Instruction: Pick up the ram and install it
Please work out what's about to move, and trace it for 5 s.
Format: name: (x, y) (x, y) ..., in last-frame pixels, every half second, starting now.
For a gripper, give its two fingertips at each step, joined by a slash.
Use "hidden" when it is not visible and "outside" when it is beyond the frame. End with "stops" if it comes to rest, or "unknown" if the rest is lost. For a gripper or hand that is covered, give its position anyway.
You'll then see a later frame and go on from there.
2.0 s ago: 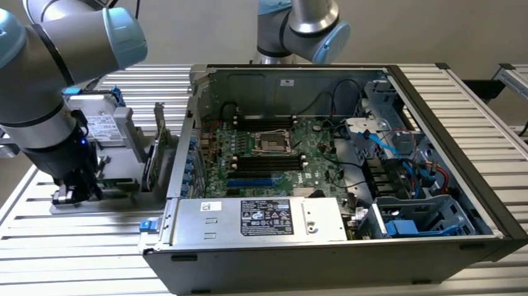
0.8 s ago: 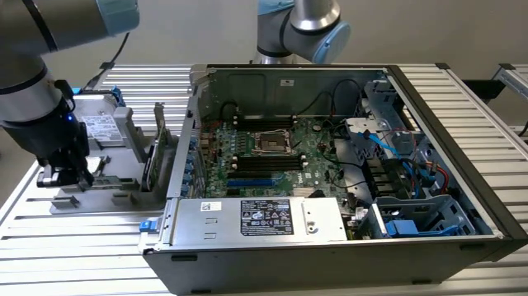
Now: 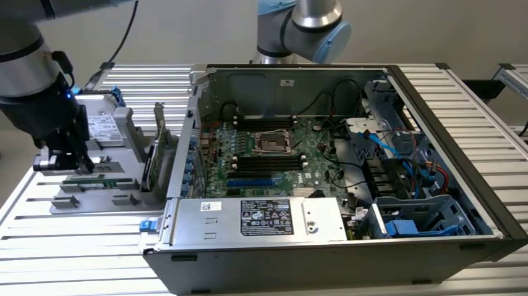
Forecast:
green RAM stick: (80, 169) (84, 159) (87, 149) (91, 139) (97, 128) (105, 119) (116, 112) (136, 111) (156, 111) (175, 110) (192, 110)
gripper: (86, 169)/(85, 171) (87, 160)/(86, 162) (90, 150)/(89, 152) (96, 139)/(96, 141) (104, 128)/(103, 130) (113, 117)/(112, 119) (125, 112)/(125, 114) (141, 111)/(141, 113) (167, 111)/(167, 113) (183, 110)/(183, 112) (199, 111)/(199, 112)

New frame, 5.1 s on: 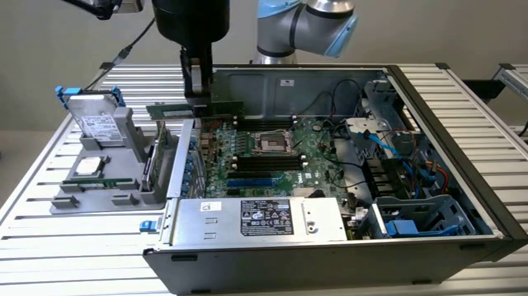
green RAM stick: (196, 110) (211, 111) (227, 113) (243, 115) (253, 118) (262, 121) (269, 123) (271, 124) (272, 126) stops
gripper: (203, 111)/(203, 113) (219, 112)/(219, 114) (234, 113)/(235, 115) (249, 116)/(250, 118) (260, 119)/(260, 121) (268, 121)/(268, 122) (274, 123)/(275, 124) (276, 124)/(277, 126) (277, 125)/(277, 127) stops

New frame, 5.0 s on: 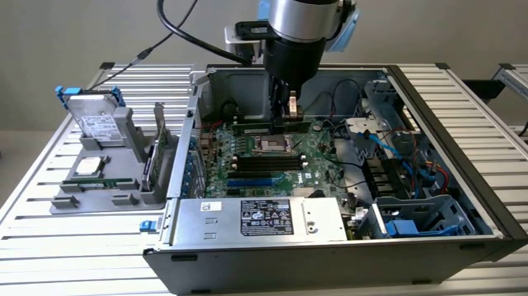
green RAM stick: (271, 129) (272, 132) (272, 134) (272, 135) (273, 136) stops
gripper: (275, 129)/(276, 130) (275, 131)/(276, 133) (276, 135)/(277, 136) (278, 138)/(278, 139) stops

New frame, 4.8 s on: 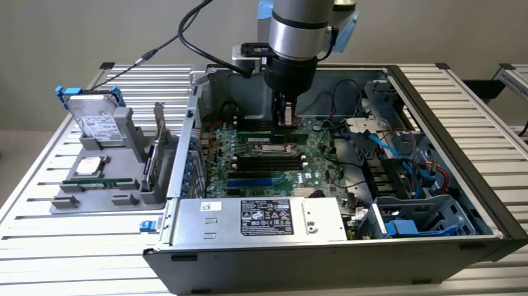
green RAM stick: (273, 138) (272, 142) (271, 146) (271, 149) (270, 151) (269, 152) (269, 154) stops
gripper: (276, 139)/(276, 141) (275, 142)/(275, 144) (275, 146)/(275, 147) (274, 148)/(275, 149) (274, 150)/(274, 151) (274, 153)/(274, 154) (273, 154)/(274, 155) stops

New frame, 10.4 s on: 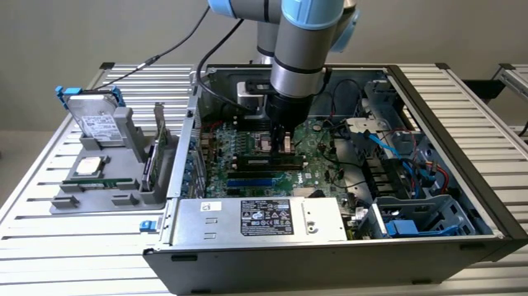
gripper: (274, 161)/(274, 162) (274, 161)/(274, 163) (274, 161)/(274, 163) (274, 161)/(274, 163) (274, 161)/(274, 163) (273, 161)/(273, 163) (273, 160)/(274, 164) (272, 156)/(274, 167) (272, 150)/(274, 160) (272, 148)/(273, 153) (273, 151)/(273, 151)

